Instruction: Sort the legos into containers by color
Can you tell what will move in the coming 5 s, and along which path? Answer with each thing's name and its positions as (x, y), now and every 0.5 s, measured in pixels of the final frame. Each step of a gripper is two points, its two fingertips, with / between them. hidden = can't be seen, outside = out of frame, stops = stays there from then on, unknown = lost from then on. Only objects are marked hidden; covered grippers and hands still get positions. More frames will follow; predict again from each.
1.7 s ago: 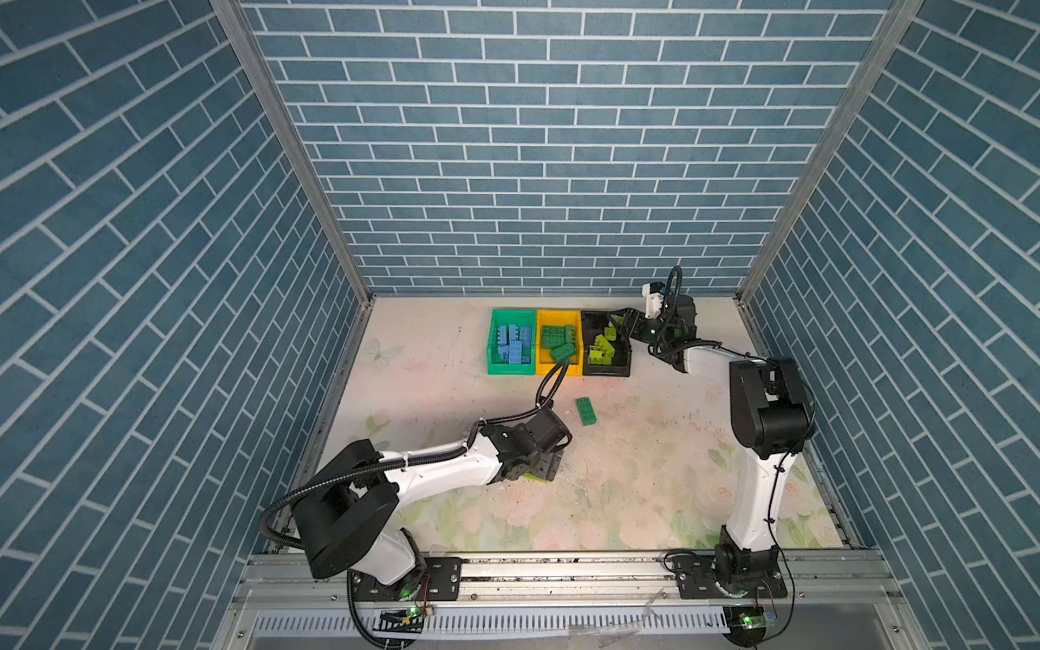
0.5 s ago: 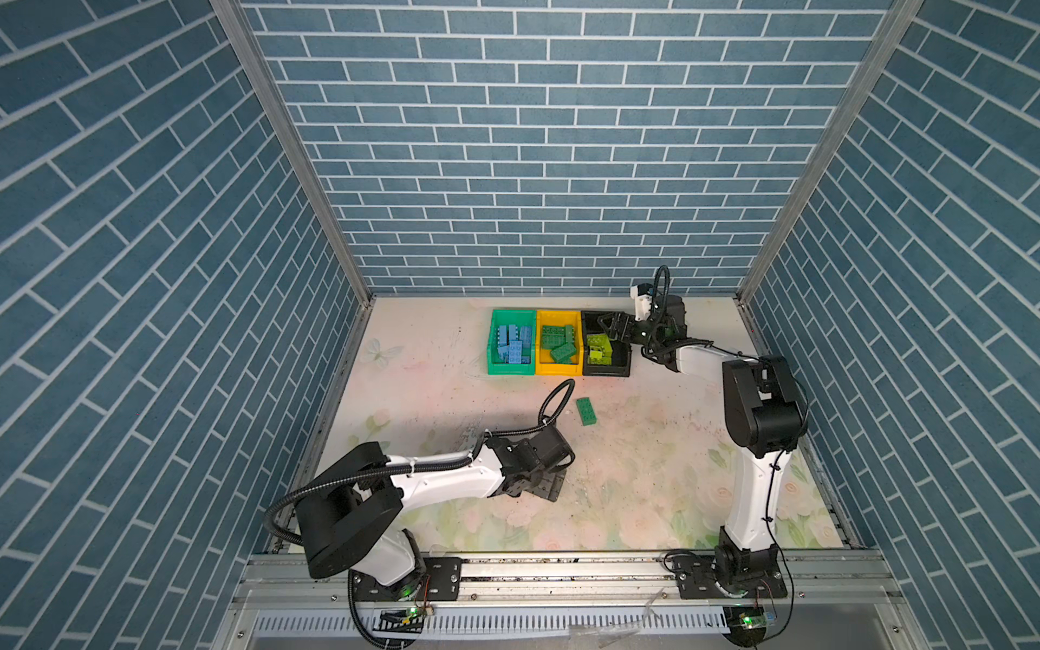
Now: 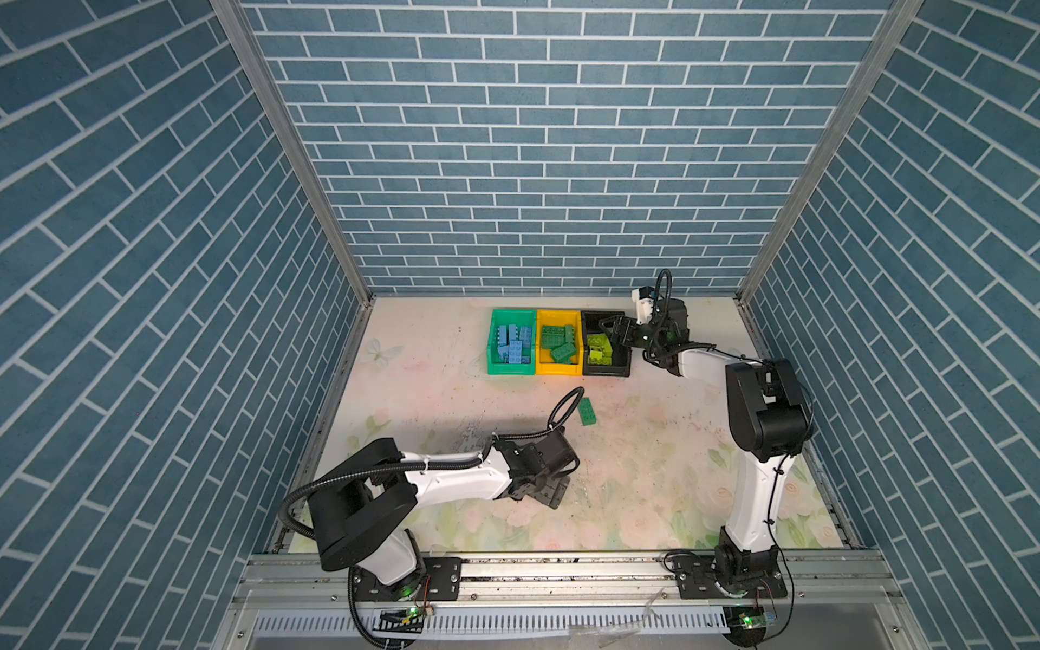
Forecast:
robot's left gripper: (527, 470)/(558, 489) (535, 468)/(557, 483) (545, 444)/(568, 456) (574, 372)/(597, 382) (601, 331)/(622, 341) (605, 314)/(625, 325) (596, 317)/(616, 327) (592, 310)/(618, 323) (566, 307)/(597, 319) (524, 343)/(556, 351) (507, 368)/(540, 375)
robot's right gripper: (600, 323)/(619, 326) (602, 326)/(621, 330) (612, 335)/(631, 338) (620, 363)/(640, 366) (627, 391)/(648, 394) (622, 402)/(643, 404) (613, 409)/(634, 410) (602, 413)/(624, 412) (586, 411)/(608, 405) (575, 415)/(594, 409) (572, 415)/(589, 409)

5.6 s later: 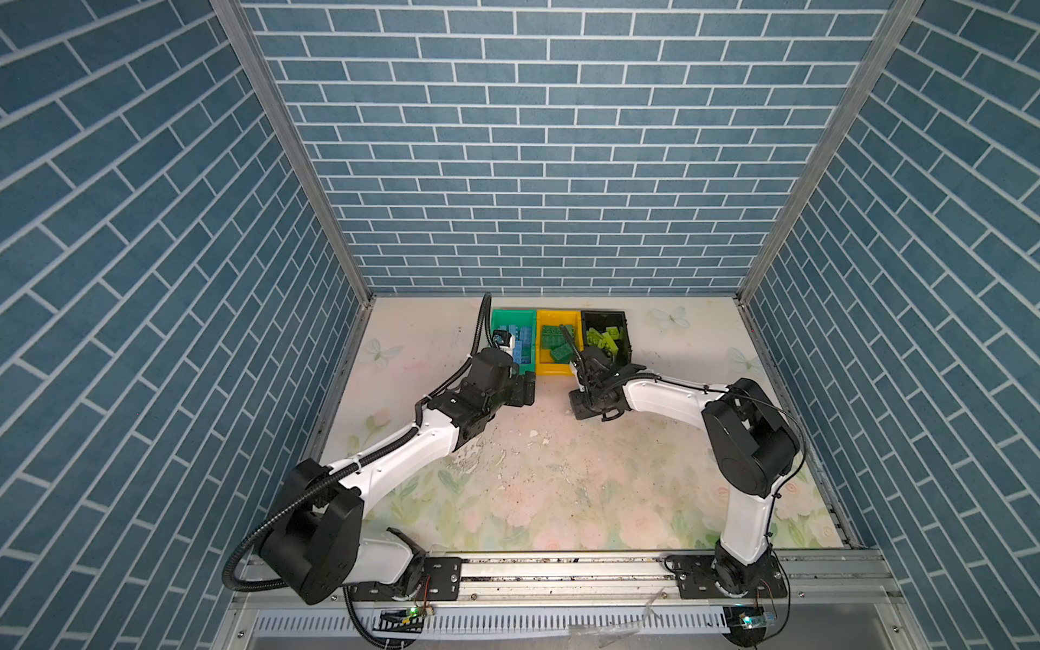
robot's left gripper: (500, 371)/(534, 376) (496, 377)/(530, 382) (492, 380)/(527, 384) (487, 383)/(521, 388) (477, 381)/(513, 385) (463, 372)/(500, 375) (433, 374)/(469, 374) (411, 383)/(447, 382) (411, 381)/(446, 382) (402, 381)/(438, 378) (396, 384)/(432, 377)
robot's right gripper: (576, 408)/(587, 405) (571, 342)/(579, 344) (557, 320)/(563, 323) (549, 318)/(558, 323) (551, 322)/(564, 327) (589, 339)/(616, 339) (662, 359)/(704, 365) (713, 382)/(757, 398) (715, 387)/(758, 402) (698, 375)/(739, 380) (690, 382)/(730, 386)

